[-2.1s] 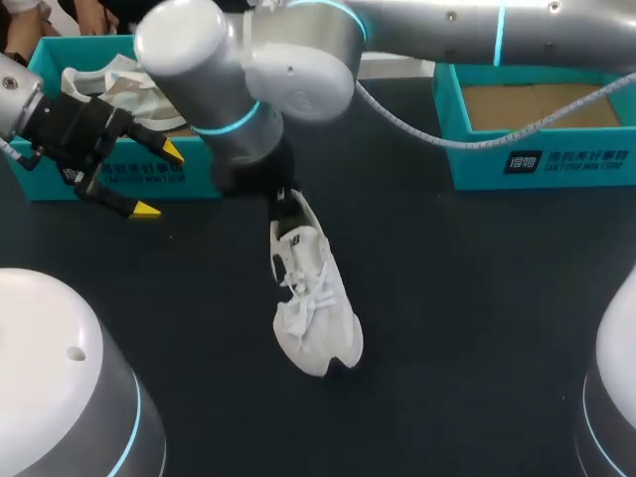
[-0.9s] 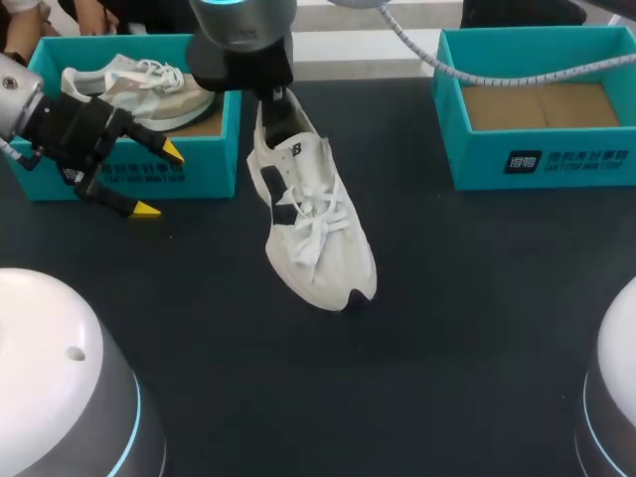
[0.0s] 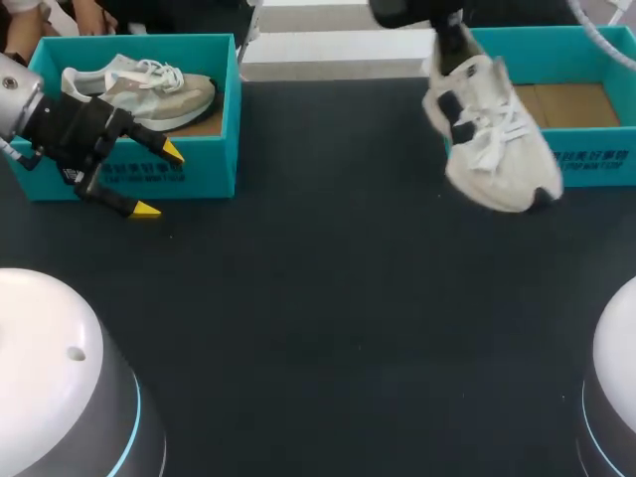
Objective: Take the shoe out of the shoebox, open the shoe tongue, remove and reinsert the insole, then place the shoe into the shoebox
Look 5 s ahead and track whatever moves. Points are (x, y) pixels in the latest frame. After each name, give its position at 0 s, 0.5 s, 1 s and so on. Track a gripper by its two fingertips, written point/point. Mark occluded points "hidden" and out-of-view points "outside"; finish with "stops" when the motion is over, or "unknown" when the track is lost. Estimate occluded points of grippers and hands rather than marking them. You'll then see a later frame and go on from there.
white and black sneaker: (490, 126) (544, 114) (553, 115) (611, 70) (631, 62) (628, 75) (626, 89) (616, 87) (595, 62) (575, 36) (565, 38)
robot's right gripper: (454, 60)/(454, 54) (504, 53)/(503, 47) (521, 51)/(521, 46) (595, 25)/(594, 20) outside outside outside outside outside outside outside

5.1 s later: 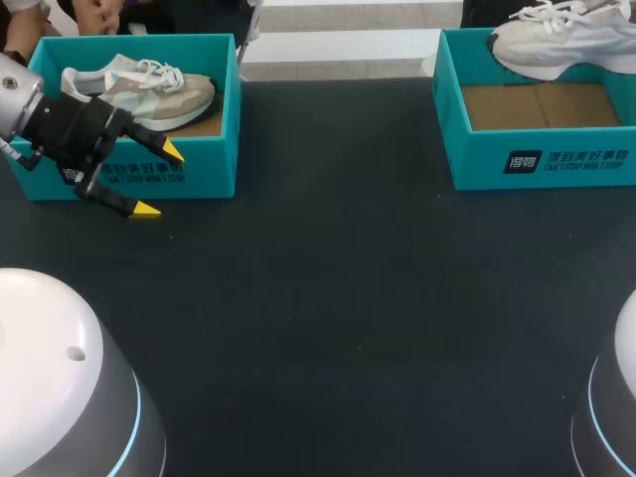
white and black sneaker: (563, 40) (561, 58) (559, 77) (557, 92) (554, 102) (554, 113) (555, 122) stops
robot's right gripper: outside outside outside outside outside (634, 110)/outside (631, 125)/outside (624, 136)/(629, 135) (627, 140)/(632, 140) (629, 141)/(634, 140) (622, 142)/outside

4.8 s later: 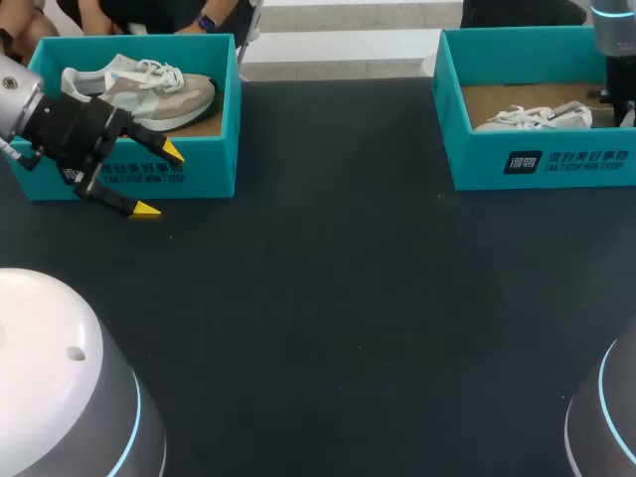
robot's left gripper: (180, 169)/(160, 216) (180, 169)/(160, 216) (180, 169)/(160, 216) (180, 169)/(160, 216) (180, 169)/(160, 216) (180, 169)/(160, 216) (167, 154)/(144, 201) (129, 96)/(104, 139) (112, 85)/(83, 124) (108, 84)/(72, 120) (73, 73)/(29, 93)
robot's right gripper: (627, 140)/(633, 140) (612, 139)/outside (615, 114)/outside (614, 87)/outside (596, 79)/outside (603, 71)/outside stops

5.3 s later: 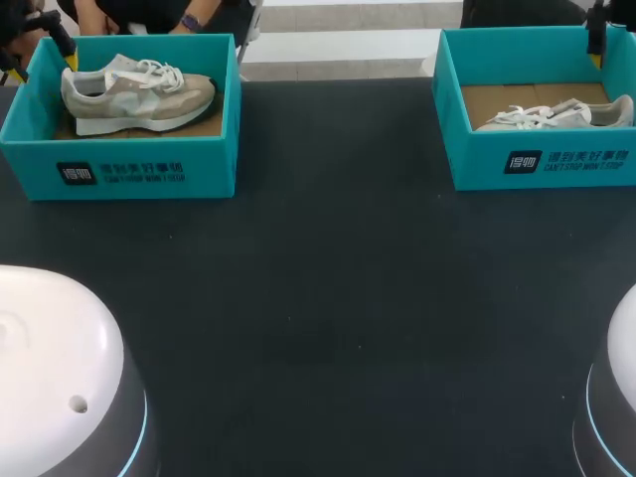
beige sneaker: (137, 96) (137, 96) (137, 96) (137, 96) (137, 96) (137, 96) (136, 92) (109, 56) (70, 18) (51, 10) (55, 12)
robot's left gripper: (74, 73)/(29, 83) (78, 70)/(33, 73) (68, 64)/(43, 65) (68, 70)/(51, 71) (75, 80)/(54, 80) (77, 87)/(55, 88) (72, 94)/(62, 94) (53, 69)/(47, 69) outside outside outside

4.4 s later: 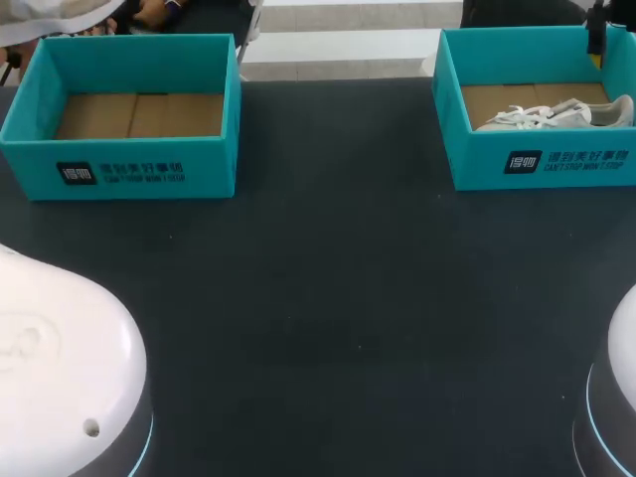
beige sneaker: (50, 10) (54, 12) (80, 17) (155, 52) (211, 88) (247, 115) (288, 144) (331, 173) (363, 226) (368, 271) (363, 290)
robot's left gripper: outside outside outside (71, 50)/(64, 49) (136, 94)/(129, 93) (158, 108)/(150, 107) (157, 110)/(150, 108) (210, 159)/(202, 158) (259, 213)/(251, 212) (275, 255)/(268, 254) (269, 286)/(262, 284)

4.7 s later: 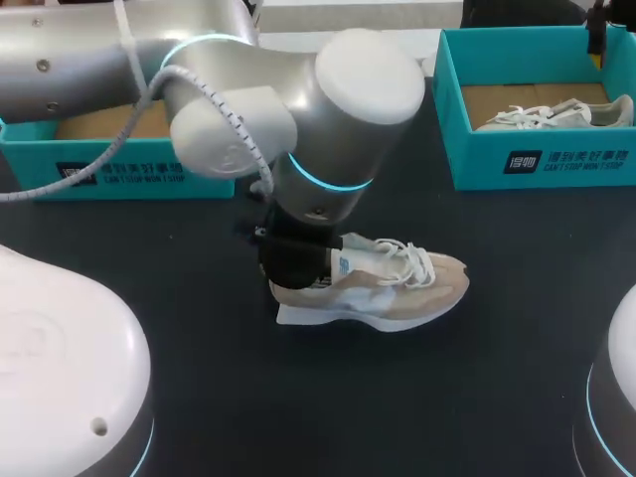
beige sneaker: (367, 284) (360, 293) (353, 302) (348, 309) stops
robot's left gripper: (275, 270)/(267, 269) (266, 294)/(259, 293) (289, 298)/(248, 294) (281, 252)/(222, 262) (258, 241)/(199, 258) (213, 218)/(160, 246) (161, 211)/(118, 251) (145, 217)/(121, 263) (141, 220)/(126, 268) (152, 265)/(144, 313) (154, 278)/(147, 326)

